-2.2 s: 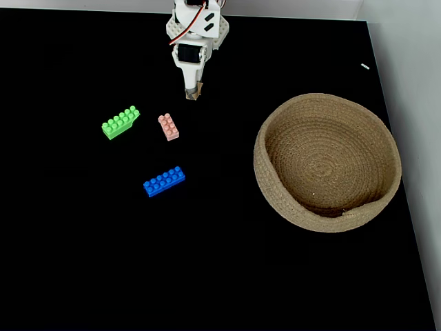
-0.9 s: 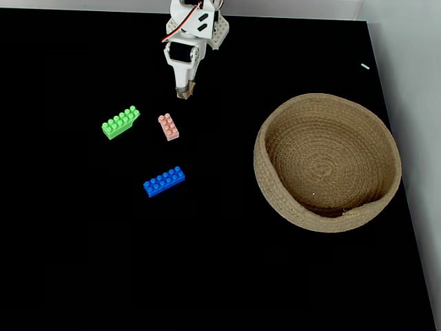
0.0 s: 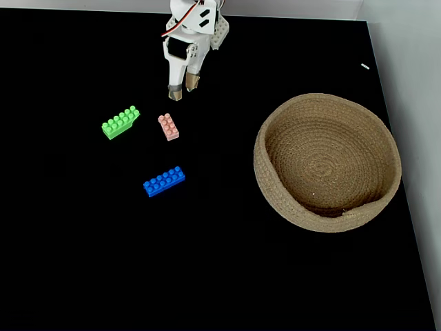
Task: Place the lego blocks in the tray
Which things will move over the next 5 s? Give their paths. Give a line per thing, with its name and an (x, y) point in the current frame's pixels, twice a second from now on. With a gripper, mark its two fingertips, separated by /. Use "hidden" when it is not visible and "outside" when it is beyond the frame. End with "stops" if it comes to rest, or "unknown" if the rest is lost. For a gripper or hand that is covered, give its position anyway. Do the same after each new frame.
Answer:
pink lego block: (168, 127) (168, 127) (168, 127) (172, 126) (220, 100) (287, 115) (305, 130) (309, 128) stops
white robot gripper: (175, 99)/(191, 89) (162, 116)/(192, 100) (145, 138)/(180, 119) (166, 135)/(180, 124) (215, 107)/(229, 95) (284, 119)/(293, 107) (285, 132)/(298, 118) (206, 149)/(225, 134) (162, 168)/(169, 145) (146, 188)/(141, 156) (160, 201)/(151, 169)

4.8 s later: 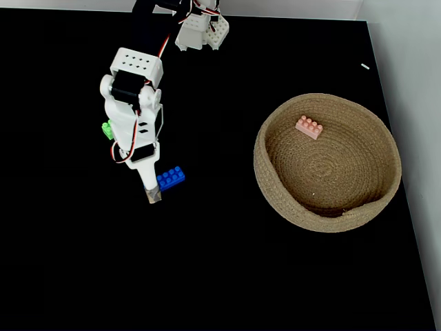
blue lego block: (164, 181) (164, 181) (172, 159) (238, 138) (295, 131) (316, 140) (319, 154) (321, 168) (322, 174) stops
green lego block: (121, 123) (121, 123) (121, 123) (121, 123) (121, 123) (121, 123) (121, 123) (121, 123) (121, 123) (116, 120) (107, 114)
white robot gripper: (155, 202)/(147, 166) (167, 199)/(158, 172) (169, 173)/(167, 157) (227, 148)/(234, 132) (287, 130)/(293, 114) (278, 124)/(276, 106) (220, 124)/(213, 103) (163, 124)/(150, 100) (139, 126)/(121, 104) (132, 126)/(115, 107) (120, 122)/(109, 107)

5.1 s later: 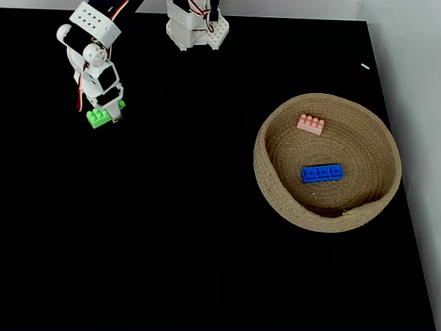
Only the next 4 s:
green lego block: (105, 113) (138, 109) (228, 88) (275, 115) (308, 146) (338, 177) (356, 195) stops
white robot gripper: (117, 121)/(107, 108) (145, 121)/(140, 108) (234, 103)/(234, 90) (280, 124)/(285, 109) (252, 125)/(257, 113) (205, 121)/(210, 114) (179, 116)/(183, 114) (185, 113)/(189, 110) (192, 109)/(194, 106)

